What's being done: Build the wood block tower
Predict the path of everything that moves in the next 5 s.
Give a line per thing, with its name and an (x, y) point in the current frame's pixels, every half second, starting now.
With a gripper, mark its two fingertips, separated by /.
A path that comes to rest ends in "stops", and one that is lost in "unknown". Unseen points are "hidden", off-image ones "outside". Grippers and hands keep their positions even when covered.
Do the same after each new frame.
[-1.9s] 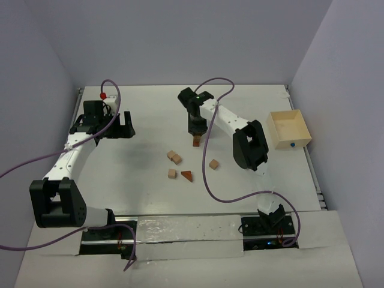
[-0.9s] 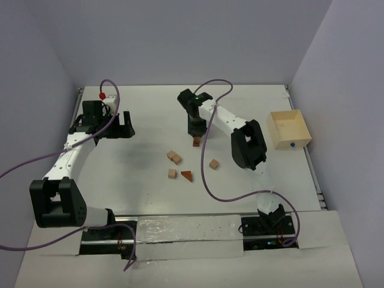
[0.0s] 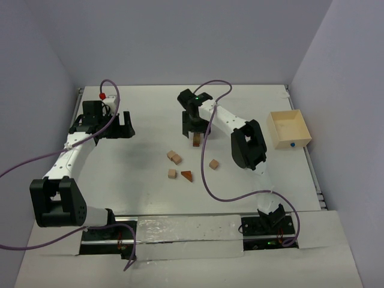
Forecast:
robot's right gripper: (189, 137)/(204, 137) (186, 138)/(203, 137) (186, 137)/(203, 136) (188, 138)/(202, 138) (191, 140)/(203, 140) (193, 141)/(203, 140) (194, 141)/(201, 141) (193, 141)/(203, 141) (191, 141)/(206, 140) (184, 131)/(202, 129) (200, 137)/(216, 128)

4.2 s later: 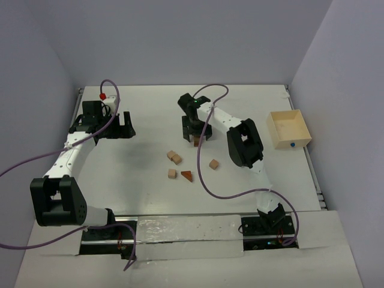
robot's right gripper: (190, 141)/(206, 139) (183, 129)/(202, 126) (204, 144)/(217, 135) (211, 161)/(221, 154) (208, 164)/(218, 157) (209, 165)/(217, 159) (209, 166)/(216, 160) (210, 165)/(217, 160) (211, 167)/(218, 162) (211, 165)/(216, 162) (193, 114)/(200, 113)

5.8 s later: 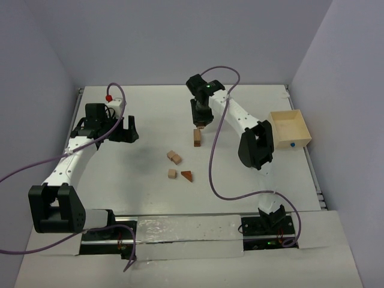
robot's left gripper: (121, 134)/(138, 136) (121, 134)/(138, 136) (121, 134)/(138, 136) (121, 134)/(138, 136) (121, 134)/(138, 136) (121, 134)/(138, 136) (121, 134)/(138, 136) (121, 134)/(138, 136) (121, 134)/(138, 136) (127, 133)/(140, 137) (160, 154)/(161, 161)
robot's right gripper: (198, 126)/(204, 125) (198, 124)/(205, 124) (195, 128)/(202, 127) (195, 129)/(201, 128) (195, 130)/(201, 129) (194, 131)/(201, 130) (194, 131)/(200, 130) (193, 131)/(201, 130) (190, 131)/(203, 130) (190, 118)/(210, 113) (224, 119)/(243, 119)

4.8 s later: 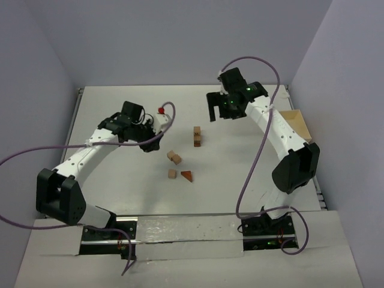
small wooden cube: (171, 155) hidden hidden hidden hidden hidden hidden (170, 155) (181, 142) (191, 136) (196, 137)
robot's left gripper: (156, 144)/(159, 149) (169, 153)/(165, 162) (175, 153)/(168, 161) (174, 150)/(167, 158) (173, 150)/(167, 157) (173, 151)/(168, 157) (173, 152)/(169, 157) (169, 151)/(168, 156) (177, 140)/(181, 141) (189, 138)/(195, 137) (191, 136)/(197, 137)
robot's right gripper: (212, 120)/(232, 118) (234, 114)/(253, 116) (234, 113)/(252, 117) (233, 115)/(251, 118) (233, 116)/(251, 120) (232, 117)/(250, 121) (232, 117)/(250, 121) (232, 117)/(250, 121) (233, 117)/(251, 121) (246, 113)/(265, 120) (246, 113)/(264, 120)

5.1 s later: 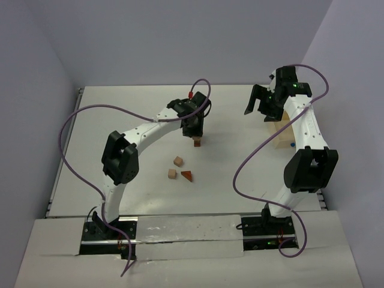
robot's left gripper: (192, 137)/(198, 137) (193, 138)/(199, 139) (194, 140)/(200, 140) (194, 140)/(200, 140) (194, 139)/(200, 139) (193, 138)/(199, 138) (193, 138)/(199, 138) (194, 138)/(200, 138) (193, 138)/(201, 138) (190, 138)/(205, 139) (192, 128)/(213, 129)

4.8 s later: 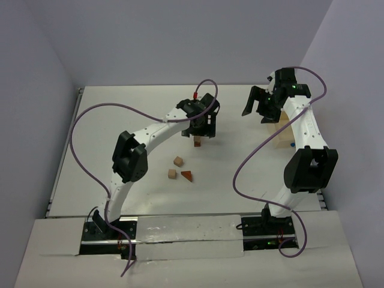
robot's left gripper: (190, 136)/(209, 137) (176, 113)/(196, 113) (155, 131)/(163, 129) (161, 137)/(169, 135) (162, 136)/(170, 134) (162, 137)/(170, 134) (162, 136)/(170, 134) (162, 135)/(169, 133) (164, 129)/(171, 128) (159, 122)/(165, 121) (144, 116)/(148, 112)
robot's right gripper: (243, 114)/(261, 121) (224, 128)/(243, 129) (214, 140)/(227, 140) (205, 133)/(217, 133) (203, 135)/(216, 135) (202, 135)/(215, 136) (202, 135)/(216, 136) (208, 143)/(222, 142) (209, 148)/(215, 140) (199, 149)/(199, 149) (197, 151)/(197, 150)

